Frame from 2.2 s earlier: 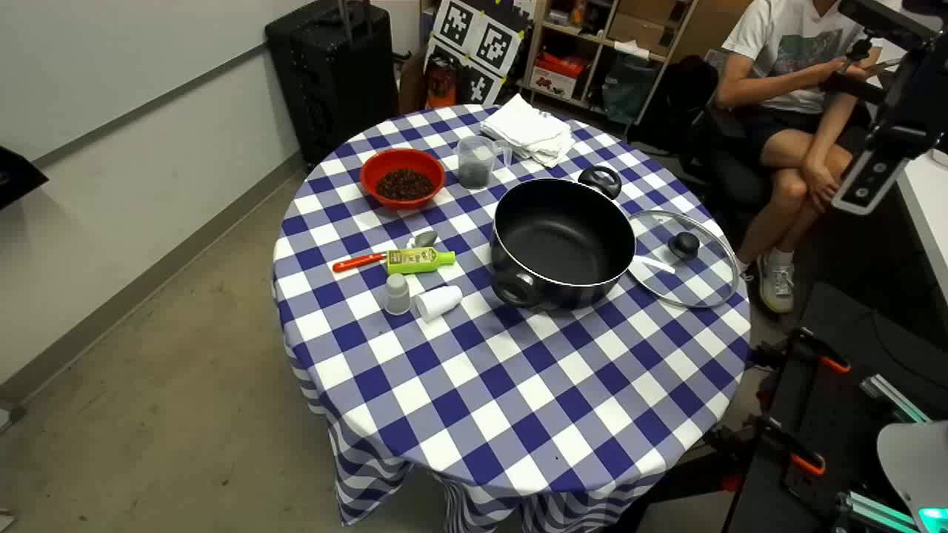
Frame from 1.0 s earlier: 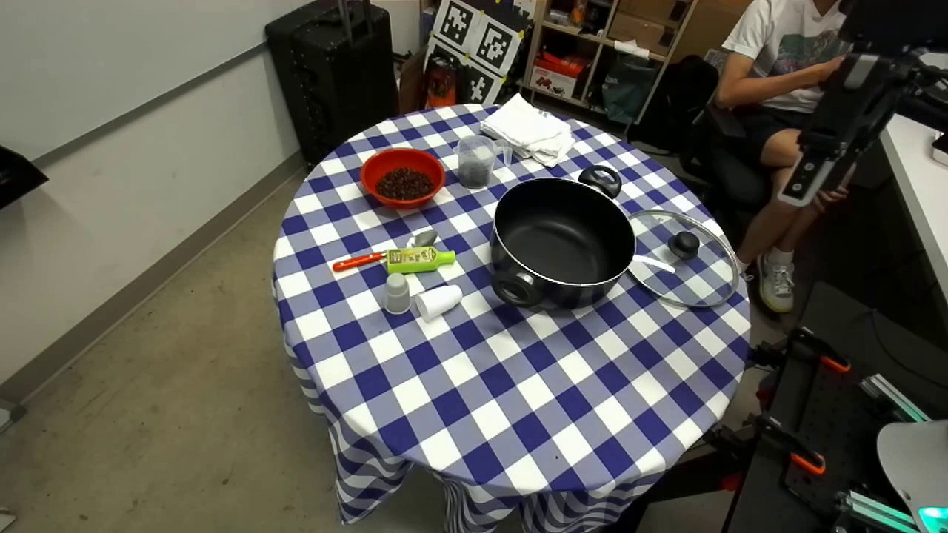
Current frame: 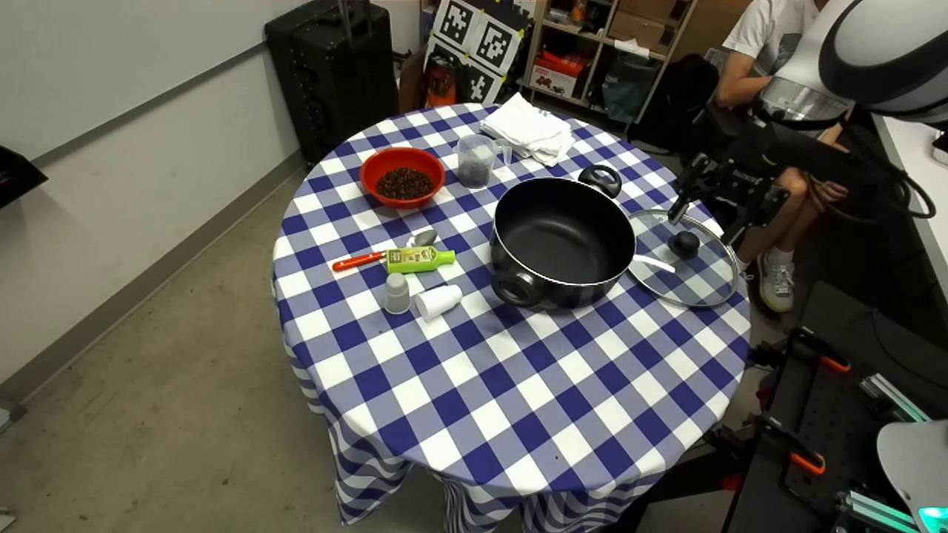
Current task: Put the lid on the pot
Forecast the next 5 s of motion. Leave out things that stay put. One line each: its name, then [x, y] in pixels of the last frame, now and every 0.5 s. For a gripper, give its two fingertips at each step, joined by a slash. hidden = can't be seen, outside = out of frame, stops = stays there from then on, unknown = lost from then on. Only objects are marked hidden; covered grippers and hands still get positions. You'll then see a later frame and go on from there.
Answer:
glass lid with black knob: [680, 258] [680, 258] [680, 258] [680, 258] [680, 258] [680, 258] [681, 254] [681, 253] [689, 245] [703, 212] [675, 184]
gripper: [721, 242]/[672, 224] [715, 254]/[671, 228] [715, 242]/[673, 217] [703, 239]/[660, 219] [703, 245]/[660, 229] [705, 251]/[661, 238] [696, 250]/[670, 243] [695, 248]/[671, 241] [702, 242]/[678, 236] [723, 208]/[697, 202] [721, 157]/[692, 152]

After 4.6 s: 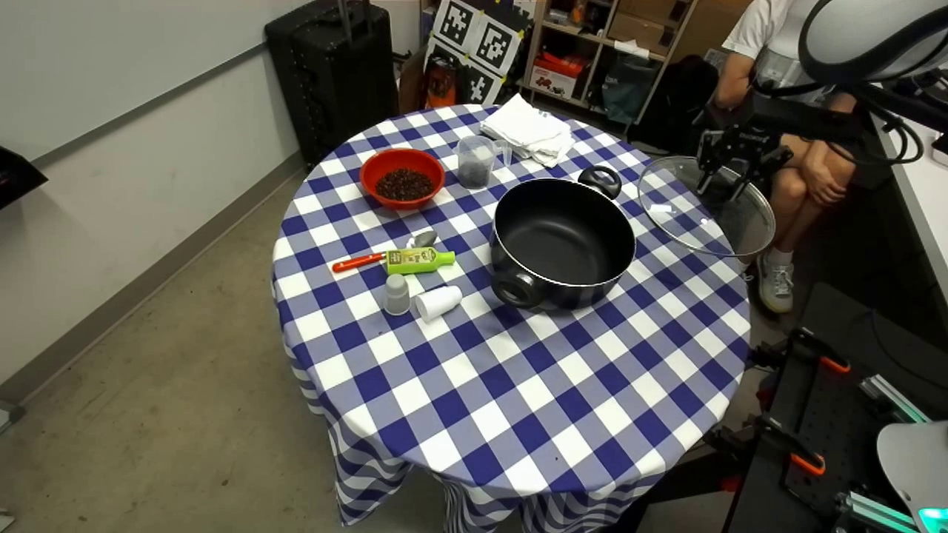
glass lid with black knob: [707, 204] [667, 179] [598, 196] [563, 221] [562, 225] [566, 217] [565, 218] [568, 225] stops
gripper: [727, 198]/[700, 193] [708, 153]/[680, 150] [627, 173]/[598, 173] [586, 208]/[557, 207] [587, 211]/[560, 209] [590, 201]/[563, 200] [588, 206]/[561, 206] [590, 211]/[563, 212] stops

